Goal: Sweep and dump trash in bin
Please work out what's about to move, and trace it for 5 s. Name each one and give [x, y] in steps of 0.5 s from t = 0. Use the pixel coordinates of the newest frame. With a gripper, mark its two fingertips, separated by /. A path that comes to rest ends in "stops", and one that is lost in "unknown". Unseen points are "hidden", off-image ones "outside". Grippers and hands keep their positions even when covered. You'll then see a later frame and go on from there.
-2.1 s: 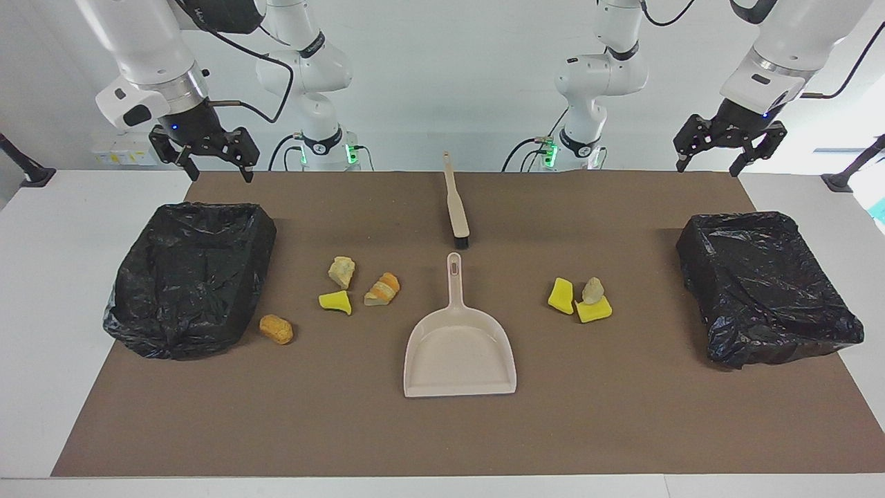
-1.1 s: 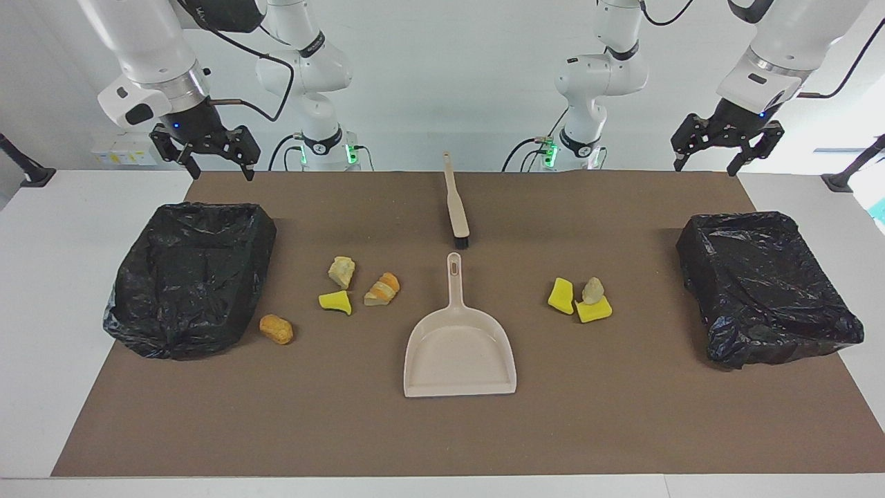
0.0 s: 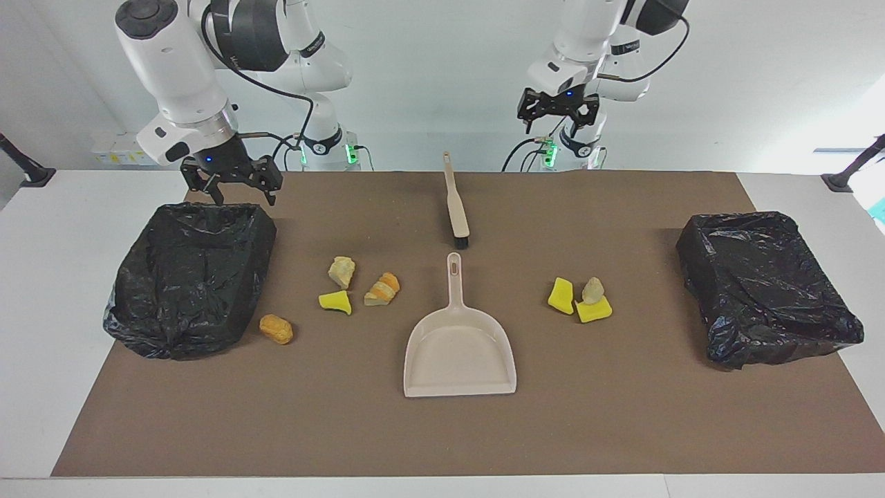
beige dustpan: [459, 346] [459, 346] [459, 346] [459, 346] [459, 346] [463, 344] [468, 341] [461, 327] [435, 296] [433, 276] [437, 271]
beige hand brush: [455, 206] [455, 206] [455, 206] [455, 206] hidden hidden hidden [502, 196] [579, 212] [631, 238] [626, 284]
robot's left gripper: [527, 132]/[568, 135] [463, 148]/[500, 150] [435, 177]/[468, 176] [434, 180]/[466, 179] [435, 183]/[459, 182] [444, 182]/[453, 182] [461, 167]/[469, 167] [507, 168]/[516, 166] [586, 187]/[596, 186] [626, 231]/[635, 229] [603, 256]/[613, 256]
robot's right gripper: [223, 203]/[271, 202] [263, 216]/[310, 212] [340, 250]/[383, 246] [401, 275]/[441, 270] [432, 292]/[468, 287] [446, 291]/[459, 289] [443, 286]/[455, 282] [395, 275]/[405, 267] [380, 263]/[387, 253] [387, 254]/[390, 243] [387, 257]/[390, 246]

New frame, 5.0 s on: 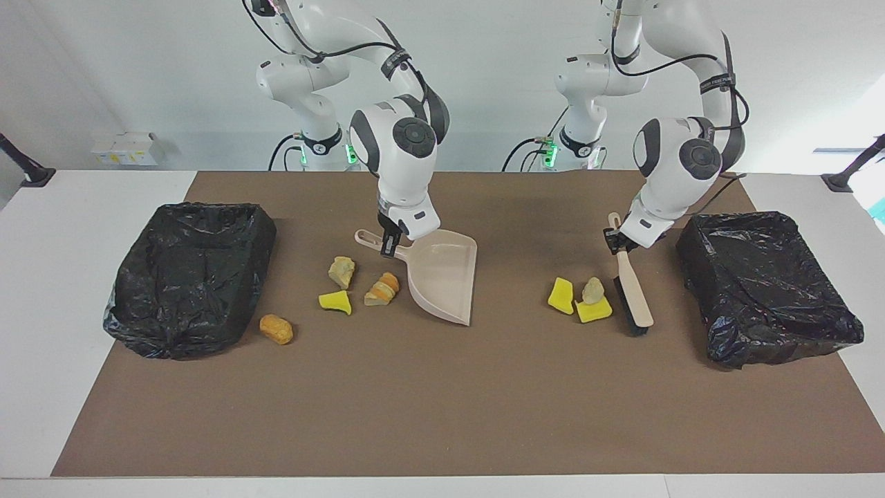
beige dustpan: [437, 271] [441, 272] [445, 271] [448, 270] [445, 269] [424, 266] [396, 263] [327, 258] [211, 250] [160, 249] [152, 247]
beige hand brush: [631, 284] [587, 284] [551, 276] [515, 268] [491, 248] [517, 232] [523, 221] [489, 217] [470, 216] stops
yellow-green sponge piece: [560, 295] [538, 284] [504, 284] [469, 284] [428, 265] [407, 263] [377, 261] [306, 259] [189, 249] [139, 245] [149, 243]
yellow sponge block: [593, 310] [564, 303] [529, 298] [494, 293] [447, 283] [429, 281] [401, 279] [332, 276] [214, 268] [163, 267] [170, 268]
tan bread piece: [592, 290] [559, 282] [524, 278] [489, 274] [448, 261] [428, 258] [400, 255] [331, 251] [217, 242] [170, 242] [186, 246]
robot's left gripper: [606, 256]/[616, 255] [571, 254]/[580, 253] [525, 248]/[534, 247] [473, 228]/[483, 229] [481, 219]/[491, 220] [521, 195]/[531, 195] [498, 189]/[508, 188] [458, 192]/[467, 191] [456, 194]/[465, 193] [458, 195]/[467, 194] [451, 196]/[483, 194]
robot's right gripper: [387, 257]/[390, 246] [391, 262]/[393, 252] [395, 263]/[397, 253] [403, 264]/[404, 254] [404, 264]/[405, 254] [379, 264]/[381, 253] [316, 261]/[317, 249] [233, 261]/[234, 248] [134, 247]/[138, 234] [75, 235]/[82, 223] [72, 214]/[80, 203]

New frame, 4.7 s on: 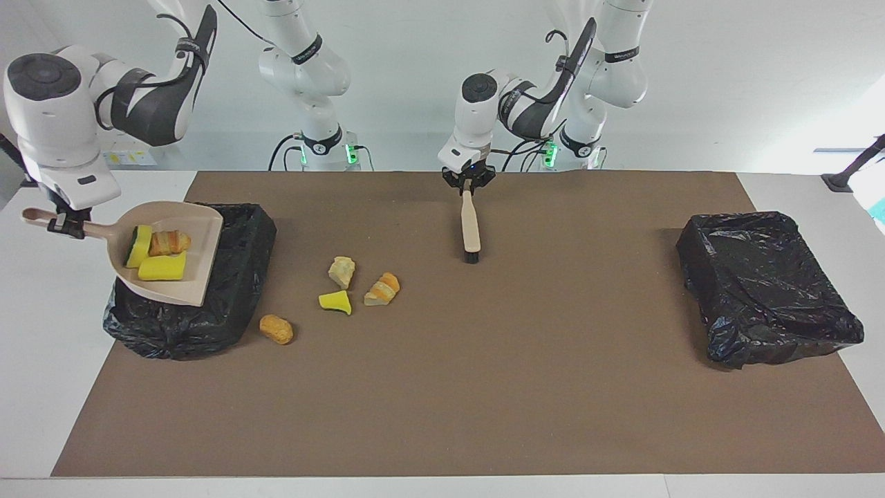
beige dustpan: [158, 249] [147, 245] [130, 239] [117, 234] [123, 233] [135, 230] [192, 233] [257, 237] [293, 241] [359, 252] [404, 274]
yellow-green sponge piece: [138, 245] [159, 242] [157, 242] [160, 244] [193, 259] stops
yellow sponge block: [162, 267] [177, 268] [179, 268] [181, 268] [182, 277] stops
tan bread piece: [169, 242] [202, 249] [198, 251] [194, 253] stops
robot's left gripper: [452, 194]/[474, 193] [465, 203]/[499, 200] [530, 203]/[567, 202] [600, 208]/[639, 209] [637, 199]/[681, 200] [681, 179]/[729, 180] [685, 168]/[734, 168] [677, 167]/[725, 169] [678, 160]/[725, 163] stops
robot's right gripper: [71, 227]/[79, 215] [75, 209]/[82, 198] [59, 203]/[65, 191] [50, 194]/[55, 182] [63, 196]/[64, 183] [81, 195]/[84, 184] [144, 197]/[154, 187] [213, 183]/[227, 177] [280, 184]/[294, 181] [337, 189]/[351, 187] [392, 220]/[406, 219]

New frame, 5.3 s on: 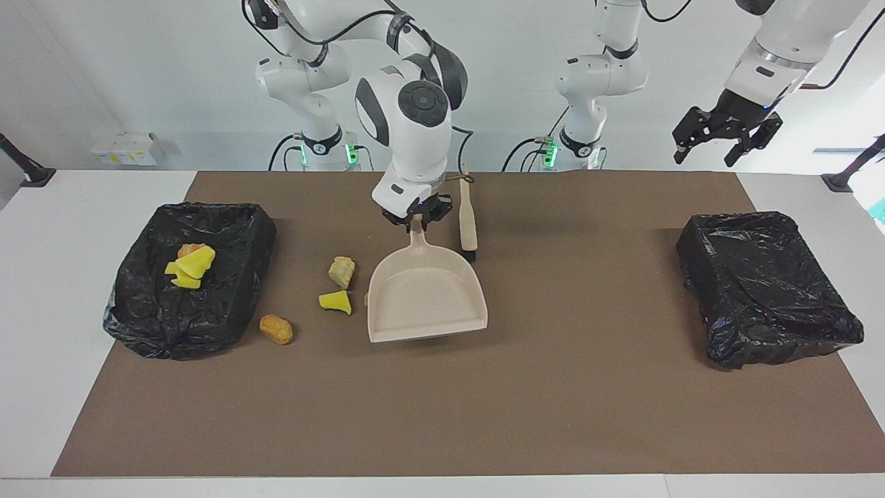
beige dustpan: [425, 288] [459, 321] [467, 337] stops
beige hand brush: [467, 217] hidden hidden hidden [467, 217] [467, 217] [467, 217] [467, 217] [461, 217] [418, 216] [372, 222]
robot's left gripper: [681, 160]/[727, 162] [681, 160]/[727, 162] [680, 159]/[727, 161] [680, 159]/[726, 161] [675, 174]/[722, 174] [589, 217]/[632, 213] [519, 244]/[561, 244] [465, 272]/[505, 274] [456, 270]/[495, 272] [448, 274]/[484, 276] [463, 279]/[475, 280]
robot's right gripper: [422, 240]/[436, 239] [449, 268]/[462, 267] [459, 283]/[472, 282] [444, 274]/[483, 273] [433, 235]/[473, 233] [442, 208]/[479, 206] [447, 195]/[479, 194] [451, 193]/[475, 192] [457, 193]/[466, 193] [422, 186]/[431, 187] [377, 188]/[387, 190]

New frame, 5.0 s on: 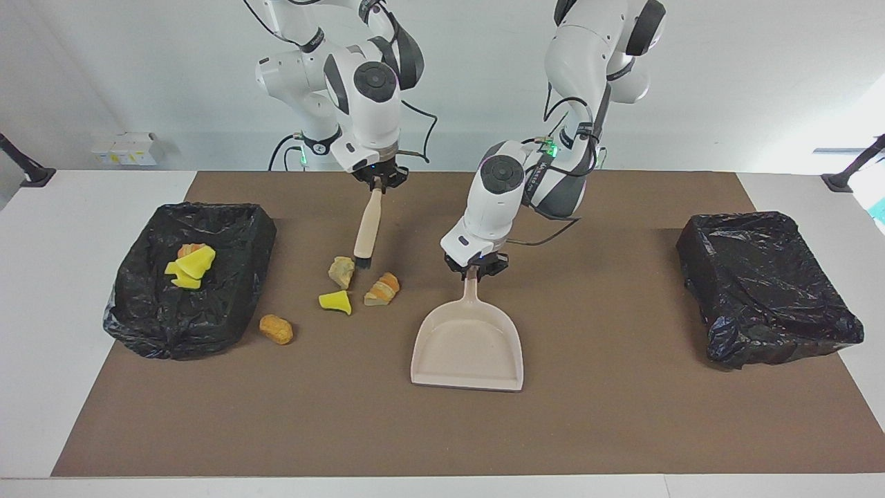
beige dustpan: [467, 340] [483, 335] [525, 303] [535, 278] [518, 261] [503, 260] [498, 262] stops
beige hand brush: [369, 223] [296, 245] [253, 271] [250, 290] [281, 302] [320, 291] [375, 275] [396, 259] [355, 263] [324, 260] [340, 255]
pale yellowish chunk: [342, 271] [342, 271] [342, 271] [342, 271] [342, 271] [342, 271] [349, 270] [351, 271] [351, 271] [351, 271] [366, 270]
small yellow sponge wedge: [335, 300] [335, 300] [335, 300] [335, 300] [335, 300] [342, 300] [391, 298] [418, 288] stops
striped orange pastry piece: [382, 289] [382, 289] [382, 289] [382, 289] [382, 289] [384, 289] [405, 288] [433, 278] stops
orange-brown nugget: [275, 328] [275, 328] [275, 328] [275, 328] [293, 327] [327, 320] [359, 307] [394, 283] stops
robot's left gripper: [464, 280]/[476, 281] [512, 270]/[525, 276] [586, 238]/[596, 248] [588, 227]/[594, 238] [570, 230]/[577, 240] [551, 230]/[557, 240] [548, 229]/[554, 239] stops
robot's right gripper: [374, 189]/[384, 191] [297, 210]/[308, 212] [249, 243]/[260, 245] [252, 263]/[263, 264] [275, 267]/[285, 267] [337, 255]/[347, 253] [383, 241]/[393, 238] [383, 226]/[393, 225] [339, 227]/[349, 228] [327, 221]/[336, 223] [340, 224]/[349, 225]

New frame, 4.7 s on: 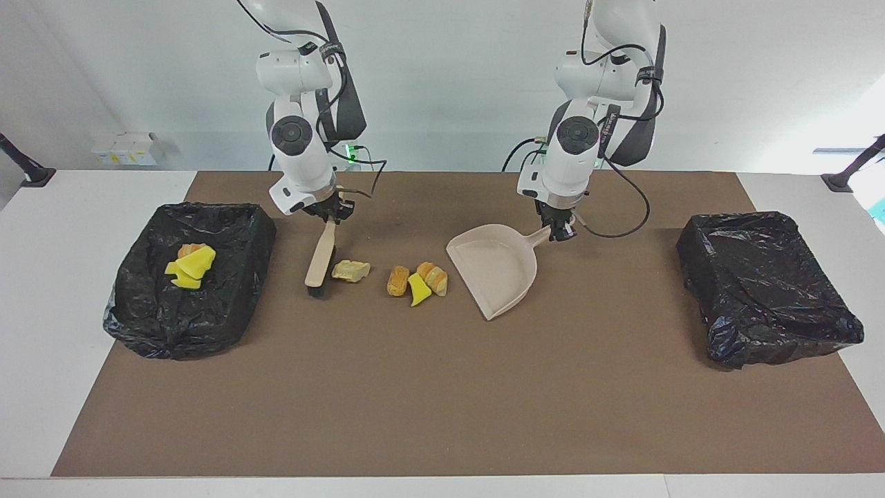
beige hand brush: [322, 250] [357, 259] [416, 253] [454, 246] [453, 240] [442, 251] [451, 285] [468, 264] [433, 269] [431, 261] [447, 241]
pale yellowish chunk: [351, 271] [380, 268] [440, 261] [480, 255] [486, 252] stops
small yellow sponge wedge: [419, 288] [419, 288] [456, 303] [478, 311] [478, 311] [479, 312] [481, 313] [500, 286] [474, 292] [468, 295] [483, 297]
striped orange pastry piece: [433, 278] [433, 278] [476, 274] [505, 271] [510, 272] [511, 273] [512, 273] [510, 258] stops
orange-brown nugget: [397, 281] [397, 281] [451, 281] [487, 280] [494, 279] [496, 279] [496, 279] [495, 263] [495, 267] stops
robot's right gripper: [328, 221]/[338, 222] [357, 228]/[366, 228] [405, 234]/[414, 233] [444, 217]/[453, 215] [429, 211]/[438, 209] [419, 239]/[428, 236] [439, 257]/[447, 253] [442, 239]/[449, 234] [410, 240]/[418, 236] [391, 233]/[400, 229] [428, 213]/[436, 210]

